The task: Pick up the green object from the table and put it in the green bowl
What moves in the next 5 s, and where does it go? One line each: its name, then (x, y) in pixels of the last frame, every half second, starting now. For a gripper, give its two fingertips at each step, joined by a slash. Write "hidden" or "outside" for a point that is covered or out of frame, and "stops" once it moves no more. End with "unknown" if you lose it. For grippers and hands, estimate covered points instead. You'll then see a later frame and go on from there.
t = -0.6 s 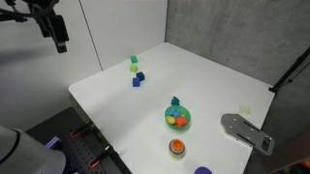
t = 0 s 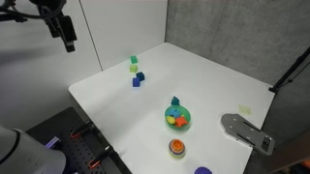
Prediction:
gripper: (70, 52)/(57, 39) (99, 55)/(87, 43) (122, 62)/(110, 53) (141, 66)/(128, 59) (156, 70)/(144, 65) (163, 72)/(150, 67) (162, 75)/(150, 70) (163, 85)/(151, 81) (169, 94)/(157, 91) (173, 97)/(162, 95) (176, 100)/(164, 98)

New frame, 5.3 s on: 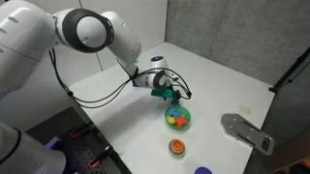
dark green toy: (175, 101) (175, 101) (176, 101) (180, 97) (183, 99) (184, 105) (184, 112) (182, 114) (183, 113) (185, 113) (187, 112)
gripper: (177, 101)/(166, 100) (178, 103)/(171, 102) (178, 102)/(173, 102) (181, 99)/(177, 98) (187, 95)/(183, 94) (189, 101)/(184, 99) (185, 113)/(181, 111) (183, 116)/(179, 114) (185, 115)/(178, 113) (187, 114)/(174, 110) (183, 110)/(170, 105)

